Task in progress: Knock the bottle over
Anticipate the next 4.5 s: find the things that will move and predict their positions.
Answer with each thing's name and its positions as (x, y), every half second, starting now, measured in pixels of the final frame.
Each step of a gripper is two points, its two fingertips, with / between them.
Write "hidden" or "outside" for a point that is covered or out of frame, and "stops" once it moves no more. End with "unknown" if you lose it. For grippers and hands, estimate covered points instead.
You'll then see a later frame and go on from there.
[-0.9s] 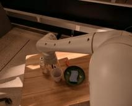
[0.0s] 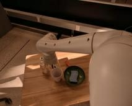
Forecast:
clear plastic bottle: (44, 66) (44, 66) (44, 66) (44, 66) (44, 66) (44, 67) (45, 66) (46, 59) (39, 53) hidden
robot's right gripper: (46, 70)/(59, 68) (46, 70)/(59, 68) (46, 70)/(59, 68) (46, 69)/(58, 68) (40, 68)/(52, 65) (39, 68)/(51, 65) (41, 64)/(53, 61) (42, 61)/(53, 58) stops

